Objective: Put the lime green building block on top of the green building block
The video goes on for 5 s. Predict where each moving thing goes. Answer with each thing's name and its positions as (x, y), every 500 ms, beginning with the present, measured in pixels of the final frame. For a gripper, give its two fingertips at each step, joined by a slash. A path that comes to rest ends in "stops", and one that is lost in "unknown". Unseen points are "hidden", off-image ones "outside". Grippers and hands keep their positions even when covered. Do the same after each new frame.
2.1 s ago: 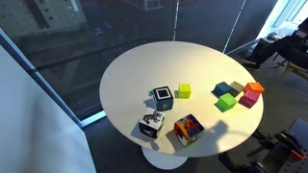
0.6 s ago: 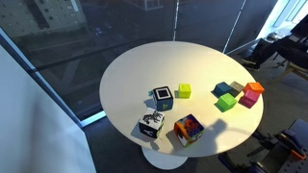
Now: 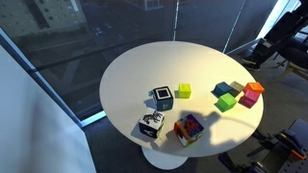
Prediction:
gripper: (281, 43)/(262, 53) (263, 50)/(246, 56) (257, 60)/(240, 65) (251, 65)/(234, 70) (251, 65)/(234, 71) (250, 66)/(233, 71) (247, 69)/(230, 74) (235, 69)/(218, 74) (221, 75)/(204, 80) (211, 79)/(194, 83) (204, 80)/(187, 83)

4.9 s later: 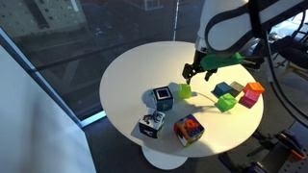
lime green building block: (185, 91) (185, 91) (185, 91) (185, 91) (185, 91) (186, 91) (187, 90) (191, 90) (197, 89) (205, 89) (214, 89)
gripper: (206, 80)/(189, 83) (201, 82)/(185, 84) (197, 82)/(180, 84) (194, 84)/(177, 86) (195, 86)/(178, 88) (195, 88)/(179, 90) (191, 90)/(182, 91) (195, 89)/(186, 91) (201, 88)/(192, 90) (209, 88)/(200, 91) (220, 86)/(210, 90)

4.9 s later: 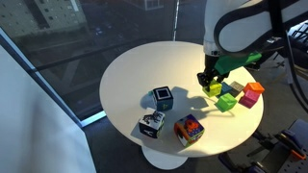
lime green building block: (212, 88) (218, 90) (224, 92) (229, 93) (232, 93) stops
gripper: (217, 86)/(208, 90) (224, 86)/(214, 90) (229, 89)/(219, 92) (235, 91)/(225, 94) (238, 91)/(228, 94) (239, 91)/(229, 94) (237, 91)/(227, 94) (237, 93)/(228, 96) (237, 93)/(228, 96) (240, 93)/(227, 98) (240, 88)/(223, 94)

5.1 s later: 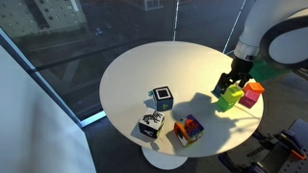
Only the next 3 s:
gripper: (240, 87)/(223, 93) (243, 83)/(225, 90) (250, 75)/(230, 83) (253, 67)/(233, 76) (256, 56)/(235, 65) (259, 49)/(239, 58) (260, 44)/(243, 54)

